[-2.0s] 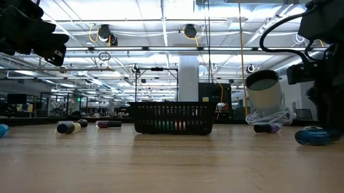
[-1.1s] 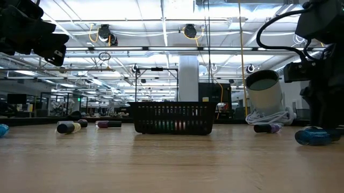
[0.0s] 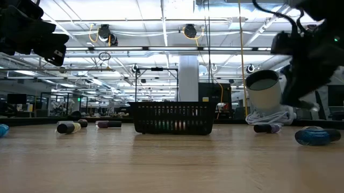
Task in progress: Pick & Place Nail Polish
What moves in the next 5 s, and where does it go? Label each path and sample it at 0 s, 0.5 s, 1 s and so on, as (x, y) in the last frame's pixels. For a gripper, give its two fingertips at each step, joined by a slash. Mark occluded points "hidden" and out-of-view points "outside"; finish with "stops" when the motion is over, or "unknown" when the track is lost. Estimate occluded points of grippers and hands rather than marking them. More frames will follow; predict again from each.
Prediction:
dark green nail polish bottle: (305, 105) (267, 71) (230, 37) (234, 32) (246, 29) (245, 30) (236, 35) (226, 49) (216, 67) (200, 84) (180, 102)
robot's right gripper: (271, 104)/(271, 104) (220, 56)/(220, 57) (216, 25)/(215, 27) (221, 22)/(219, 24) (235, 15)/(232, 18) (242, 5)/(238, 7) (222, 21)/(219, 23) (203, 48)/(202, 49) (197, 56)/(197, 57) (180, 78)/(180, 80) (161, 99)/(161, 99)

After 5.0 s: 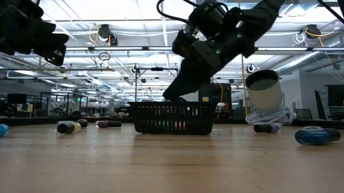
purple nail polish bottle: (268, 128) (268, 128) (268, 128) (268, 128) (272, 128) (276, 128) (278, 129) (257, 101) (236, 72) (218, 34) hidden
robot's right gripper: (161, 99)/(161, 99) (168, 110)/(168, 111) (174, 97)/(173, 99) (217, 94)/(214, 94) (264, 132)/(256, 130) (262, 137)/(256, 134) (259, 136)/(257, 135) (236, 127)/(235, 126) (219, 96)/(218, 96) (204, 22)/(201, 24) outside

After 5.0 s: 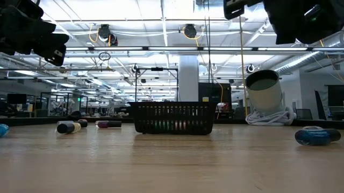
purple nail polish bottle: hidden hidden hidden hidden hidden hidden hidden (198, 44) (169, 78) hidden hidden
robot's right gripper: outside outside outside outside outside outside outside (180, 45)/(179, 48) (147, 95)/(148, 96) (146, 106)/(146, 108) (152, 99)/(152, 101)

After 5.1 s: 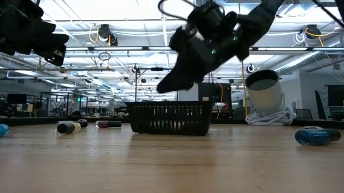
beige nail polish bottle: (312, 131) (312, 131) (312, 131) (301, 130) (301, 131) hidden (252, 126) (246, 126) (242, 127) stops
robot's right gripper: (155, 89)/(155, 92) (242, 103)/(231, 104) (295, 119)/(278, 117) (301, 138)/(283, 134) (295, 143)/(277, 139) (300, 146)/(288, 143) (293, 144)/(293, 144) (264, 114)/(256, 110) (248, 118)/(238, 114) (241, 127)/(229, 122) (239, 127)/(226, 122)

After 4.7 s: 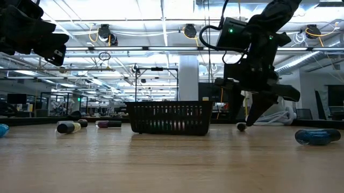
beige nail polish bottle: (241, 127) (242, 127) (243, 127) (243, 124) (243, 114) (242, 103) (238, 91) (231, 72) (231, 54) hidden hidden
robot's right gripper: (241, 128)/(228, 123) (238, 128)/(225, 123) (240, 133)/(230, 129) (242, 138)/(236, 135) (245, 142)/(241, 141) (237, 129)/(235, 129) (226, 94)/(225, 94) (215, 71)/(214, 72) (224, 35)/(222, 37) outside outside

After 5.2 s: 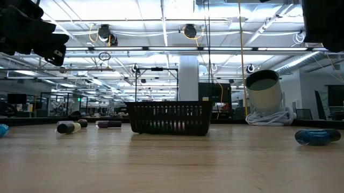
beige nail polish bottle: hidden hidden (197, 27) (181, 48) (166, 61) (174, 87) hidden hidden hidden hidden hidden
black plastic basket: (169, 118) (169, 118) (169, 118) (169, 118) (169, 118) (169, 118) (177, 118) (194, 118) (199, 118) stops
robot's right gripper: outside outside (197, 19)/(196, 21) (171, 49)/(172, 50) (156, 55)/(156, 56) (161, 85)/(160, 86) (188, 114)/(188, 115) (199, 121)/(198, 122) (199, 105)/(194, 109) (250, 50)/(229, 60) (306, 92)/(277, 93)

